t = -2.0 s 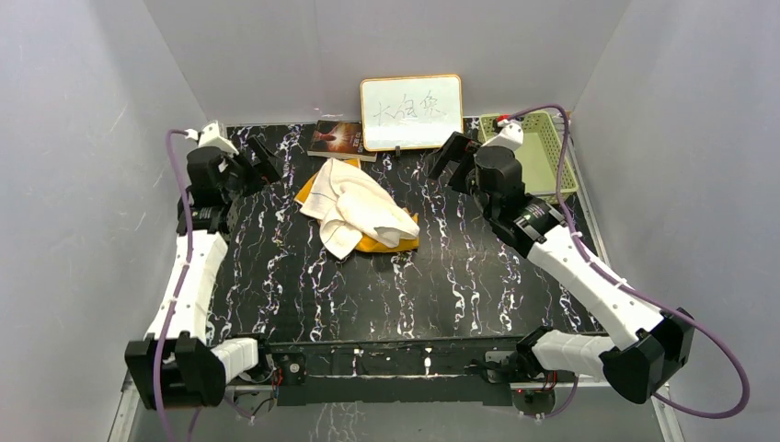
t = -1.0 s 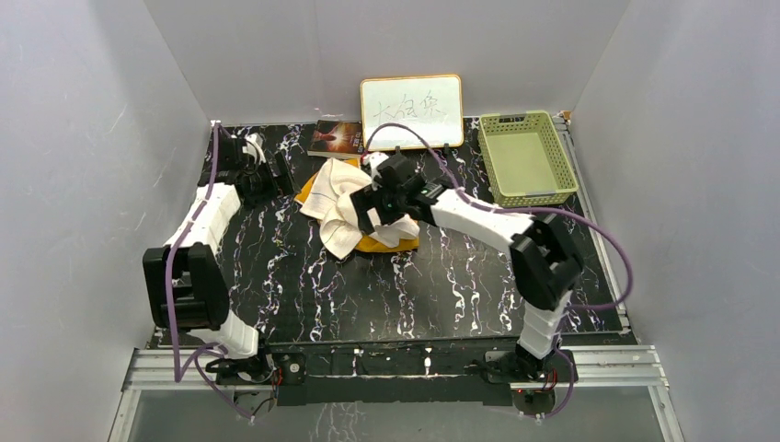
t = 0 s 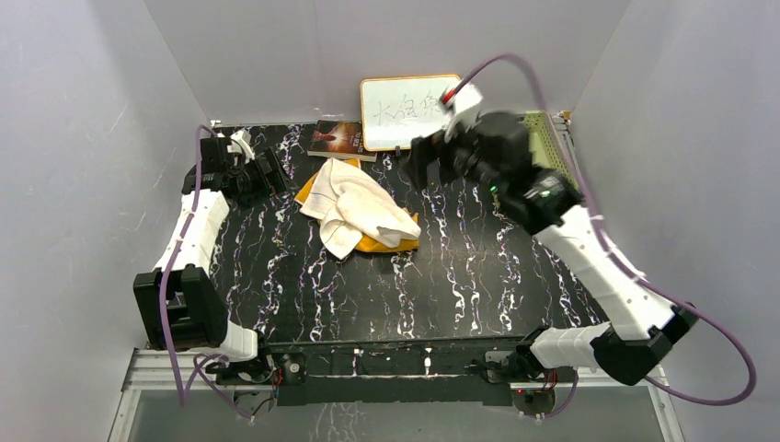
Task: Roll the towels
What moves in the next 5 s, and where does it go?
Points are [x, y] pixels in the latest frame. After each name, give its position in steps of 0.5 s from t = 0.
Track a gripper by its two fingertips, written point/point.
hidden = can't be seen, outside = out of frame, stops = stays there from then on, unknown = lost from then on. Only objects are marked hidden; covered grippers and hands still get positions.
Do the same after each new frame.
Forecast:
white towel: [356, 206] [356, 206] [345, 203] [468, 171] [435, 199] [408, 211] [412, 237] [413, 249] stops
yellow bear-print towel: [353, 214] [353, 214] [353, 214] [347, 211] [346, 211] [341, 211] [344, 213] [313, 226] [253, 248] [199, 266] [198, 263]
robot's left gripper: [267, 199]/[296, 185] [272, 219]/[300, 204] [270, 213]/[298, 199] [279, 205]/[305, 189] [330, 202]/[345, 198] [242, 170]/[244, 170] [305, 219]/[337, 214] [322, 220]/[323, 220] [212, 203]/[215, 202] [268, 225]/[303, 212] [372, 290]/[405, 293]
robot's right gripper: [399, 165]/[436, 145] [391, 236]/[419, 217] [381, 166]/[383, 165] [523, 46]/[528, 43] [422, 140]/[425, 138] [424, 136]/[427, 134] [407, 143]/[435, 124] [422, 145]/[454, 125] [399, 183]/[432, 163] [424, 222]/[456, 213] [435, 227]/[453, 227]

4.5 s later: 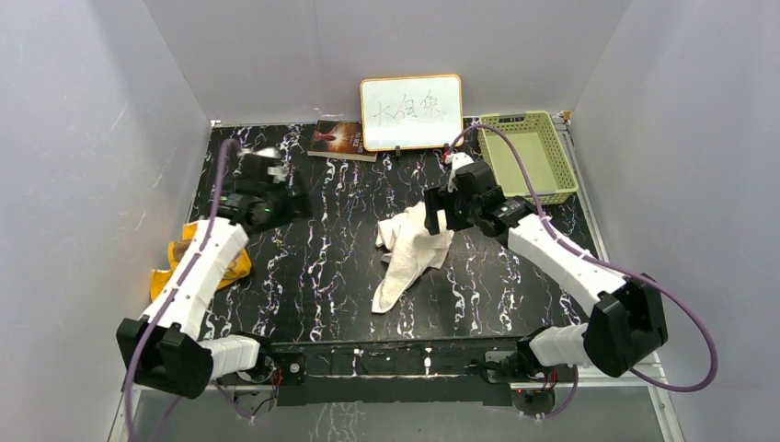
white towel: [413, 249] [413, 249] [413, 249] [403, 228] [384, 191] [366, 154] [341, 180] [314, 243] stops
robot's left gripper: [278, 224]/[313, 212] [373, 291]/[406, 294] [376, 294]/[400, 295] [375, 294]/[377, 294] [293, 153]/[295, 153] [280, 93]/[282, 93] [236, 226]/[239, 225] [222, 225]/[256, 212] [220, 220]/[250, 206] [225, 226]/[253, 212] [233, 219]/[238, 217]
robot's right gripper: [425, 223]/[457, 215] [435, 227]/[452, 228] [428, 233]/[442, 234] [435, 240]/[437, 240] [415, 148]/[417, 148] [395, 83]/[397, 83] [405, 220]/[434, 214] [403, 219]/[429, 220] [398, 223]/[414, 224] [390, 242]/[392, 242] [428, 214]/[430, 214]

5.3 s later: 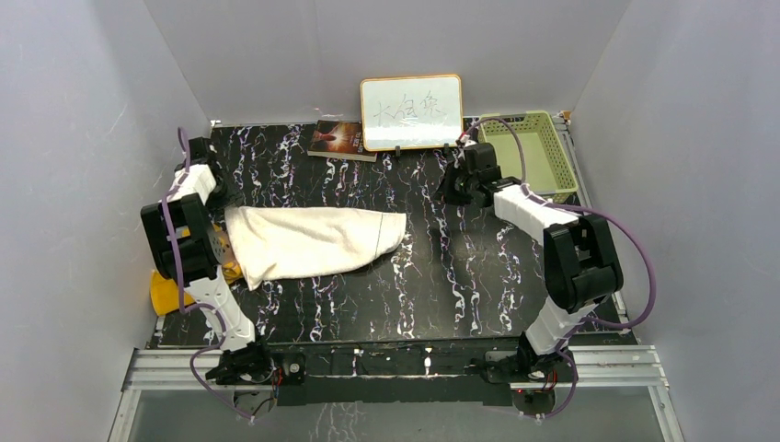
white towel: [308, 241] [308, 241] [308, 241] [308, 241] [311, 239] [335, 234] [341, 233] [341, 233] [330, 183] [347, 181] [361, 222]
robot's left gripper: [223, 213]/[235, 206] [219, 220]/[242, 207] [218, 219]/[242, 205] [212, 215]/[236, 201] [213, 216]/[237, 201] [241, 203]/[262, 193] [264, 203]/[284, 197] [262, 204]/[264, 204] [250, 157]/[252, 157] [198, 116]/[200, 116] [216, 148]/[218, 147]
robot's right gripper: [432, 198]/[434, 198] [393, 221]/[412, 223] [381, 219]/[402, 218] [389, 223]/[409, 218] [406, 215]/[408, 214] [435, 214]/[437, 213] [434, 215]/[436, 214] [434, 215]/[436, 214] [433, 150]/[436, 150] [486, 99]/[489, 99] [484, 146]/[486, 146]

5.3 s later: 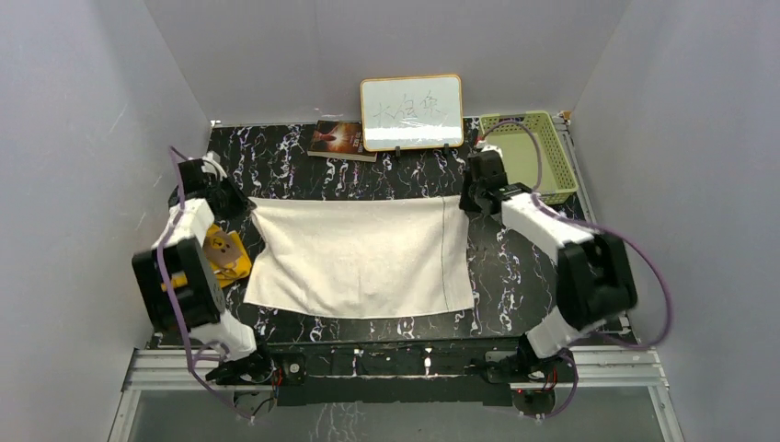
white towel: [360, 256] [357, 232] [357, 232] [357, 232] [358, 231] [358, 230] [358, 229] [358, 228] [358, 228] [360, 228] [365, 230]
robot's left gripper: [252, 204]/[253, 204] [241, 188]/[260, 175] [247, 200]/[262, 190] [247, 201]/[260, 195] [246, 200]/[260, 195] [246, 200]/[260, 196] [245, 199]/[259, 195] [245, 197]/[260, 192] [243, 198]/[256, 194] [254, 195]/[256, 195] [257, 170]/[258, 169]
robot's right gripper: [463, 201]/[466, 201] [440, 163]/[466, 169] [440, 164]/[465, 165] [443, 182]/[461, 181] [447, 184]/[464, 183] [446, 179]/[463, 177] [444, 176]/[461, 174] [441, 171]/[457, 169] [440, 170]/[456, 168] [449, 176]/[451, 175] [459, 151]/[461, 151]

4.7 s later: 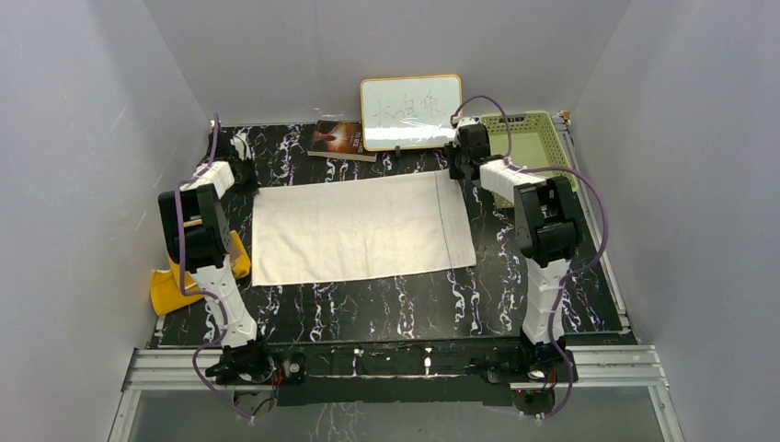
white towel: [362, 228] [367, 231] [371, 233] [376, 235] [379, 237] [379, 237] [377, 232] [372, 215] stops
robot's left gripper: [256, 191]/[257, 191] [260, 166]/[261, 166] [264, 195]/[266, 195] [267, 219]/[268, 219] [207, 152]/[242, 140] [297, 209]/[305, 205] [299, 223]/[303, 221] [292, 205]/[293, 204] [280, 209]/[283, 207] [240, 223]/[254, 212] [261, 222]/[271, 212]
robot's right gripper: [452, 171]/[454, 170] [467, 157]/[469, 157] [492, 184]/[494, 185] [496, 213]/[500, 215] [518, 140]/[550, 158] [440, 212]/[446, 212] [439, 222]/[442, 222] [429, 192]/[433, 193] [441, 191]/[451, 193] [437, 175]/[456, 180] [431, 196]/[450, 201]

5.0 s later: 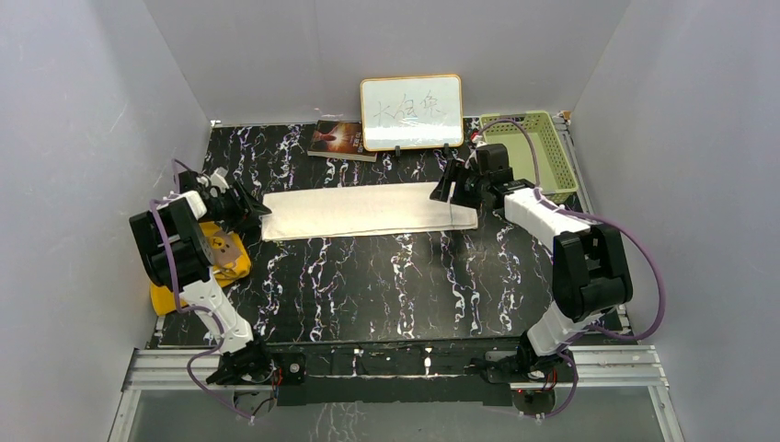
white towel: [370, 210] [371, 210] [358, 211] [328, 212] [319, 211] [338, 208] [354, 205] [363, 205] [369, 203] stops
robot's left gripper: [261, 222]/[271, 212] [269, 222]/[276, 214] [263, 223]/[264, 222] [208, 210]/[209, 210] [213, 217]/[215, 216] [214, 215]/[218, 213] [233, 211]/[259, 196] [243, 211]/[256, 194] [263, 218]/[265, 204] [270, 227]/[273, 214] [269, 229]/[274, 215]
robot's right gripper: [431, 196]/[450, 201] [429, 201]/[447, 205] [429, 203]/[447, 208] [422, 212]/[441, 215] [381, 198]/[396, 197] [398, 207]/[400, 207] [437, 199]/[439, 200] [449, 198]/[451, 199] [456, 193]/[458, 194] stops

